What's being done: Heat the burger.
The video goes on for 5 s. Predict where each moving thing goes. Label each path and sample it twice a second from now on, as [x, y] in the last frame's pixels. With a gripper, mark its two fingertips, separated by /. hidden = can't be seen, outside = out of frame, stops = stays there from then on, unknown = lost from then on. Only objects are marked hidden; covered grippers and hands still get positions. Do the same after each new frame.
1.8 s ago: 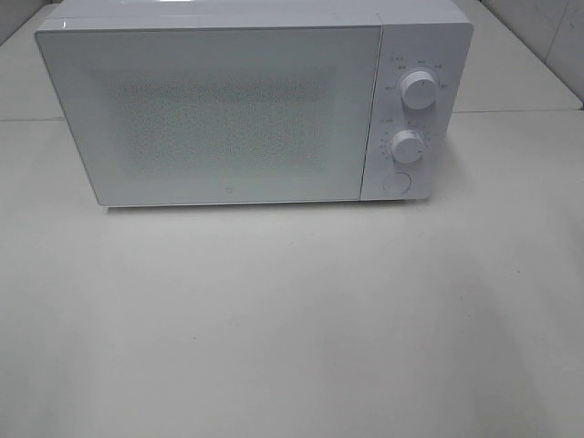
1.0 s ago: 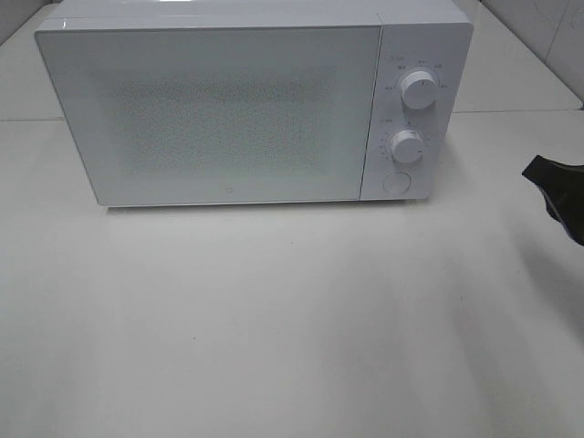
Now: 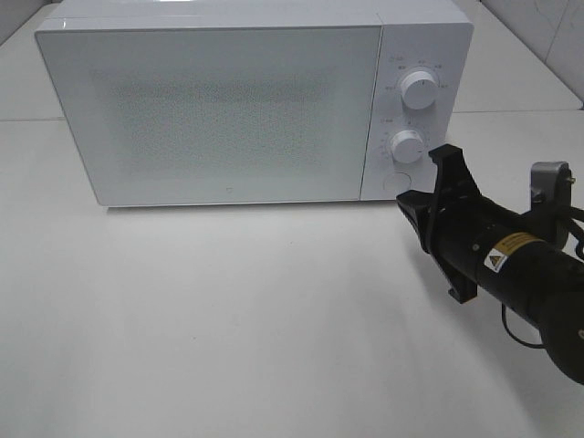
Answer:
white microwave door: [219, 117] [219, 117] [219, 117] [219, 117] [219, 117] [219, 117] [219, 117] [219, 117] [219, 117] [217, 130] [174, 176]
right gripper: [400, 195]/[399, 202] [387, 182]/[387, 188] [389, 186]/[389, 193] [394, 180]/[394, 187] [394, 179]/[394, 186] [391, 179]/[391, 185] stops

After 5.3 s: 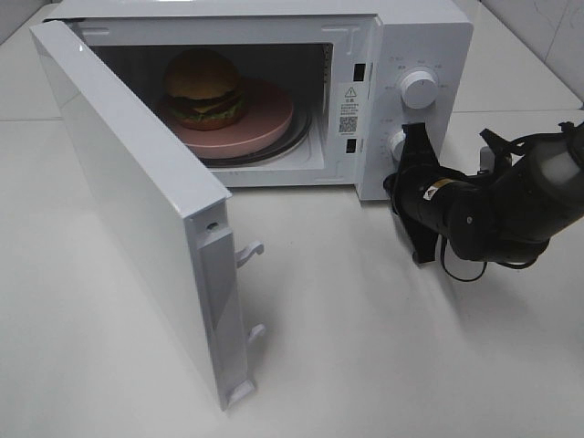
white microwave door: [149, 203] [137, 210] stops
right gripper: [387, 179]/[387, 185] [395, 183]/[395, 189] [391, 180]/[391, 186] [391, 191]/[391, 200] [391, 203]/[391, 214] [394, 233]/[394, 243] [396, 263]/[398, 271] [329, 213]/[331, 220] [291, 181]/[293, 194] [264, 160]/[266, 183] [243, 148]/[246, 183]

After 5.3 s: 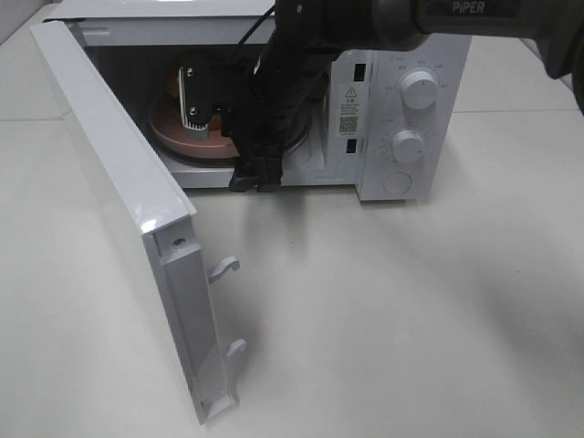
pink plate: [222, 119] [222, 119] [222, 119] [223, 120] [225, 121] [227, 123] [229, 125] [238, 130] [246, 134] stops
burger: [203, 90] [204, 90] [204, 90] [204, 90] [207, 92] [209, 93] [212, 95] [221, 101] [230, 106] [226, 98] [226, 96]
right gripper: [231, 141]/[234, 183] [231, 142]/[233, 176] [232, 143]/[233, 170] [233, 144]/[233, 164] [235, 147]/[235, 164] [237, 149]/[237, 163] [239, 151]/[239, 162] [247, 157]/[247, 168] [255, 163]/[254, 173] [256, 160]/[255, 173] [269, 167]/[268, 183]

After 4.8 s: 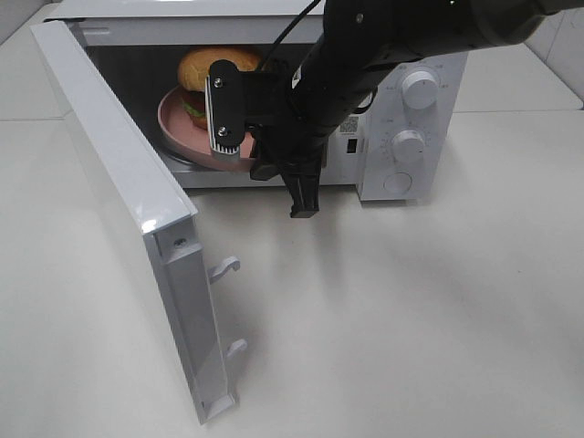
pink plate: [237, 125] [255, 144] [309, 155] [362, 173] [434, 184] [511, 191] [582, 187] hidden hidden hidden hidden
burger: [222, 91] [234, 104] [286, 108] [338, 121] [413, 130] [493, 137] [582, 146] hidden hidden hidden hidden
right gripper: [255, 157]/[255, 172] [290, 183]/[289, 200] [349, 198]/[347, 215] [416, 226]/[412, 243] [492, 241]/[488, 260] [566, 252]/[561, 272] outside outside outside outside outside

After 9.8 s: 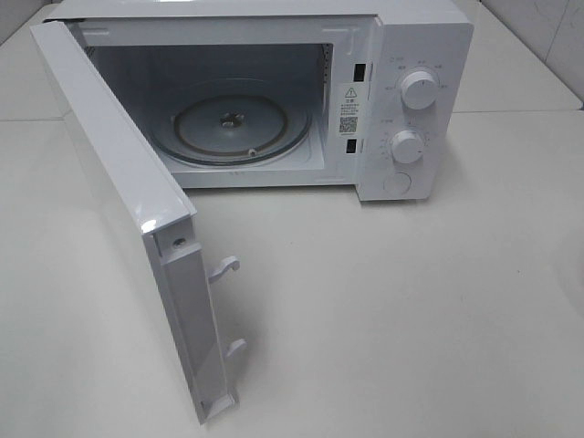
white microwave door: [137, 210] [137, 210] [137, 210] [137, 210] [137, 210] [137, 210] [137, 210] [143, 207] [180, 185] [206, 158] [218, 126]
left gripper: outside outside outside outside outside outside [42, 136]/[38, 170] [63, 138]/[60, 171] [95, 142]/[92, 176] [116, 133]/[123, 162] [136, 126]/[153, 151]

